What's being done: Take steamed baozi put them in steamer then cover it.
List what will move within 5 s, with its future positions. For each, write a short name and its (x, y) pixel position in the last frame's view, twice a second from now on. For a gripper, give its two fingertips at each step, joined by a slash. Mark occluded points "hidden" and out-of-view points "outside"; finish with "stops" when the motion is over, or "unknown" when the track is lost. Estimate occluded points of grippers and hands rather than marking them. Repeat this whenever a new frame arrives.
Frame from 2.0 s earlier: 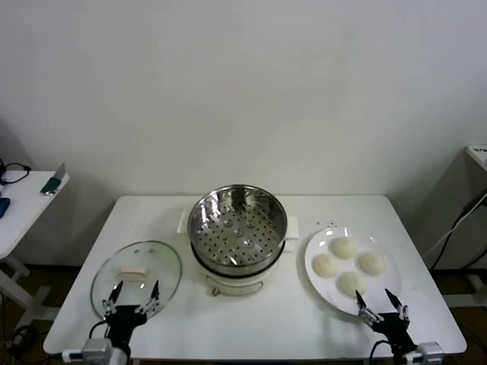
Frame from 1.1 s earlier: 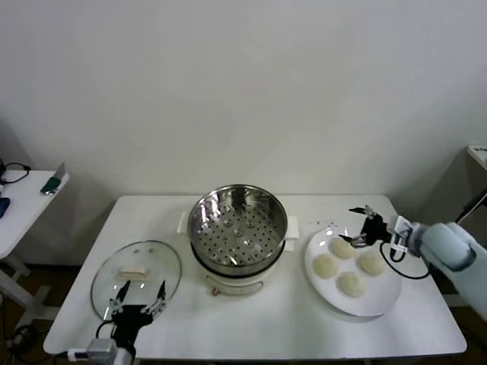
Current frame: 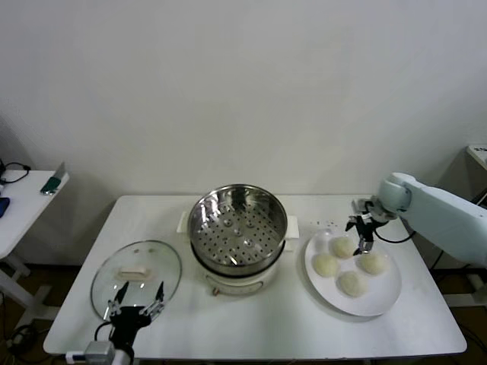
white baozi: (343, 247) (343, 247) (310, 226) (278, 206) (249, 198) (242, 210) stops
robot's right gripper: (347, 234)/(353, 258) (346, 237)/(350, 257) (332, 211)/(339, 230) (269, 179)/(288, 194) (238, 195)/(260, 200) (233, 207)/(254, 210) (229, 202)/(255, 207) (291, 179)/(315, 198) (333, 227)/(344, 254) (330, 245)/(336, 271) (325, 250)/(329, 275)

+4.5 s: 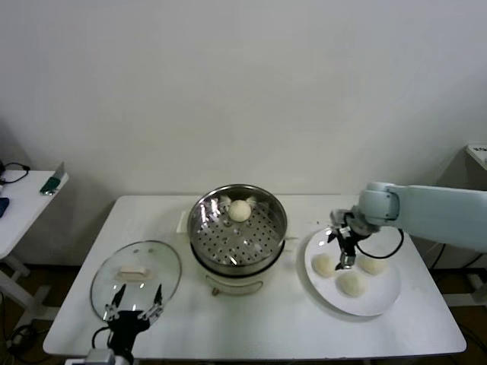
white baozi: (326, 265) (325, 265) (324, 265) (326, 255) (304, 196) (242, 201) (219, 222) (215, 229) stops
robot's right gripper: (330, 245)/(336, 271) (325, 250)/(329, 275) (327, 256)/(330, 275) (328, 239)/(332, 253) (292, 181)/(296, 197) (232, 196)/(235, 212) (219, 218)/(221, 233) (217, 212)/(221, 237) (288, 199)/(298, 227) (349, 243)/(359, 272) (353, 266)/(361, 295)

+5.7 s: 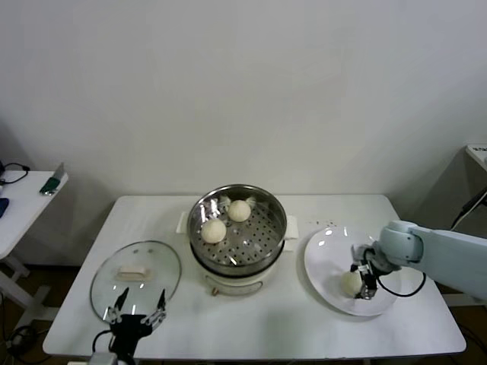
white baozi: (352, 283) (348, 264) (298, 198) (251, 230) (236, 253) stops
white baozi: hidden (372, 263) (372, 263) (372, 263) (372, 263) (372, 263) (372, 263) (372, 263) (372, 263) (371, 262) (363, 246)
robot's right gripper: (353, 274)/(358, 299) (346, 246)/(353, 268) (283, 192)/(302, 211) (241, 231)/(264, 241) (228, 248)/(252, 255) (223, 240)/(252, 250) (290, 203)/(314, 224) (364, 218)/(377, 245) (376, 244)/(385, 270) (372, 251)/(379, 273) (367, 240)/(373, 259)

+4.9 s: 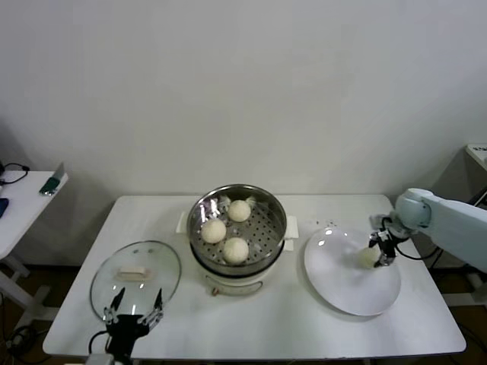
white baozi: (370, 257) (336, 202) (275, 202) (265, 221) (262, 231) stops
robot's left gripper: (123, 287)/(159, 288) (125, 284)/(160, 285) (122, 285)/(157, 285) (122, 286)/(157, 287) (122, 286)/(157, 287) (121, 284)/(157, 285) (122, 279)/(158, 281) (121, 272)/(157, 275) (107, 264)/(145, 268) (90, 262)/(117, 275) (107, 269)/(121, 283)
robot's right gripper: (371, 247)/(377, 266) (332, 191)/(338, 210) (276, 194)/(283, 215) (266, 212)/(273, 232) (261, 218)/(270, 242) (257, 196)/(265, 223) (278, 131)/(264, 155) (346, 137)/(320, 151) (383, 221)/(354, 226) (392, 268)/(361, 269) (395, 279)/(363, 278)

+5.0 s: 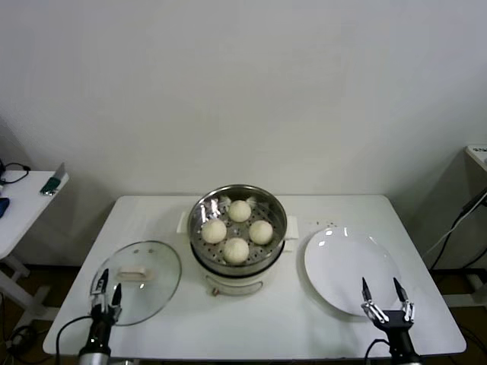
glass lid with white handle: (136, 283) (136, 283) (135, 281) (135, 281) (130, 273) (117, 234) (155, 222) (206, 222) (219, 223) (232, 225) (237, 225)
robot's left gripper: (107, 269)/(121, 283) (118, 264)/(127, 277) (122, 257)/(128, 267) (127, 265)/(128, 267) (121, 257)/(122, 258) (102, 217)/(104, 219) (137, 200)/(138, 202) (190, 199)/(191, 200) (227, 200)/(228, 201) stops
robot's right gripper: (395, 279)/(363, 278) (400, 284)/(368, 282) (403, 287)/(370, 284) (403, 286)/(370, 283) (405, 288)/(372, 284) (407, 288)/(373, 284) (407, 284)/(373, 279) (410, 277)/(375, 271) (416, 275)/(381, 268) (422, 276)/(386, 268) (421, 278)/(385, 270)

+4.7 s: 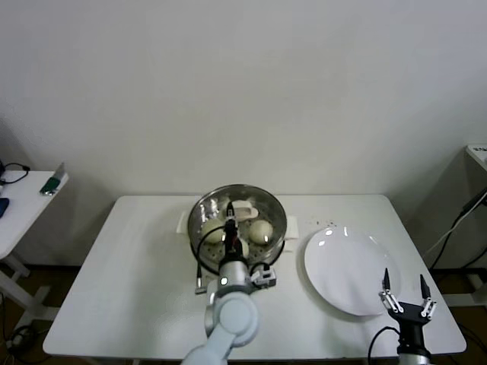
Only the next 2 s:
robot's left gripper: (229, 202)/(230, 204) (229, 203)/(229, 204) (226, 198)/(229, 211) (197, 192)/(217, 213) (127, 211)/(162, 220)
robot's right gripper: (422, 276)/(386, 269) (421, 277)/(385, 270) (415, 275)/(380, 269) (403, 274)/(369, 269) (393, 272)/(361, 270)

